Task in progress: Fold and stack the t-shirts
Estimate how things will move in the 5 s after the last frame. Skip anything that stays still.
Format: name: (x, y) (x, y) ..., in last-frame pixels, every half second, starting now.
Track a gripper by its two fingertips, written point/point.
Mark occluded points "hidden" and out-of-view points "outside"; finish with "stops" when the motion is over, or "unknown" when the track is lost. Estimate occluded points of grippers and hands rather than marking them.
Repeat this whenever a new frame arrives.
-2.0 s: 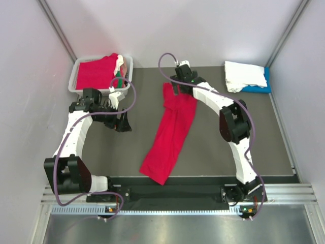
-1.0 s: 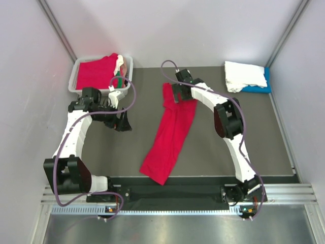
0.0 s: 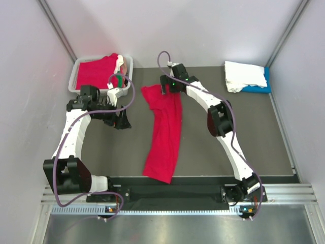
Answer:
robot's left gripper: (121, 122)/(131, 126) (121, 121)/(132, 126) (122, 121)/(132, 127) (122, 125)/(133, 129) (123, 127)/(134, 130) stops
robot's right gripper: (162, 92)/(175, 90) (176, 92)/(190, 90) (177, 127)/(194, 120) (174, 164)/(189, 154) (160, 179)/(174, 165) (166, 187)/(179, 172) (158, 188)/(169, 173) (160, 188)/(170, 175) (160, 184)/(169, 172) (161, 179)/(167, 172) (166, 173)/(167, 173)

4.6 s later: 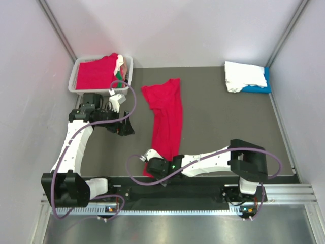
red t-shirt: (165, 129) (166, 129) (167, 129) (166, 124) (166, 117) (166, 116) stops
robot's right gripper: (162, 178)/(167, 172) (168, 174)/(168, 174) (178, 176)/(178, 176) (168, 147)/(168, 146) (173, 130)/(173, 129) (176, 124)/(177, 124) (170, 121)/(184, 113) (174, 115)/(190, 107) (167, 135)/(181, 126) (156, 132)/(169, 124) (163, 121)/(177, 115)

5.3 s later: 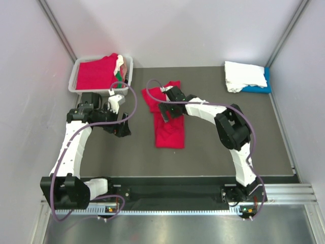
robot's left gripper: (119, 127)/(131, 133) (121, 126)/(132, 132) (131, 136)/(142, 143) (133, 135)/(143, 142) (144, 137)/(154, 145) (148, 137)/(157, 143) (152, 141)/(161, 146) (152, 143)/(161, 149) (153, 146)/(160, 150) (158, 145)/(160, 146) (159, 146)/(159, 146)
robot's right gripper: (166, 119)/(179, 113) (170, 113)/(185, 106) (175, 140)/(191, 133) (171, 148)/(186, 141) (171, 148)/(186, 141) (173, 146)/(189, 141) (173, 145)/(187, 141) (172, 145)/(185, 141) (172, 145)/(184, 142) (172, 145)/(183, 142) (177, 145)/(178, 145)

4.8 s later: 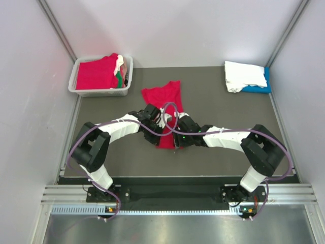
robot's left gripper: (159, 145)/(159, 145) (159, 148)/(159, 148) (156, 151)/(156, 151) (154, 130)/(154, 130) (150, 116)/(150, 116) (150, 114)/(150, 114) (148, 102)/(151, 103) (137, 98)/(149, 101) (140, 105)/(151, 109) (147, 112)/(157, 118) (154, 117)/(164, 124)
robot's right gripper: (174, 145)/(181, 143) (179, 148)/(179, 148) (180, 149)/(180, 149) (177, 124)/(177, 124) (172, 108)/(172, 108) (172, 108)/(172, 108) (171, 102)/(176, 101) (173, 101)/(188, 98) (165, 111)/(179, 105) (154, 105)/(168, 100) (159, 101)/(173, 97)

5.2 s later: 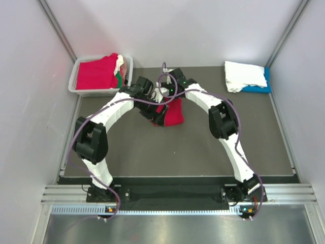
robot's left gripper: (154, 119)/(164, 126) (158, 115)/(168, 122) (143, 104)/(154, 110) (131, 110)/(143, 113) (131, 110)/(143, 113) (123, 107)/(135, 108) (111, 107)/(124, 105) stops
robot's right gripper: (160, 102)/(173, 99) (164, 104)/(178, 100) (165, 100)/(180, 94) (163, 129)/(176, 121) (160, 117)/(175, 109) (163, 121)/(177, 114) (163, 121)/(177, 113) (161, 119)/(175, 112) (162, 121)/(176, 114) (172, 99)/(187, 94) (174, 103)/(188, 99)

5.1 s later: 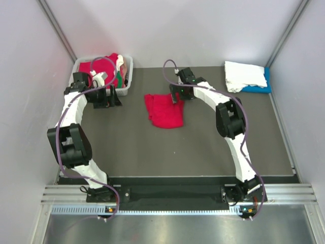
red t-shirt: (165, 110) (165, 110) (164, 110) (164, 110) (179, 100) (195, 89) (207, 81) (217, 74) (231, 60) (245, 52) (257, 50)
robot's left gripper: (109, 106)/(122, 105) (110, 107)/(122, 105) (111, 109)/(123, 107) (111, 109)/(123, 108) (111, 110)/(123, 108) (111, 110)/(123, 108) (112, 112)/(124, 110) (112, 113)/(124, 111) (114, 120)/(126, 118) stops
robot's right gripper: (174, 103)/(188, 99) (172, 103)/(186, 100) (171, 103)/(177, 102) (173, 103)/(173, 102) (181, 97)/(181, 96) (195, 76)/(195, 76) (212, 61)/(212, 60) (219, 60)/(219, 60) (239, 49)/(239, 49) (257, 35)/(257, 35) (275, 37)/(275, 37)

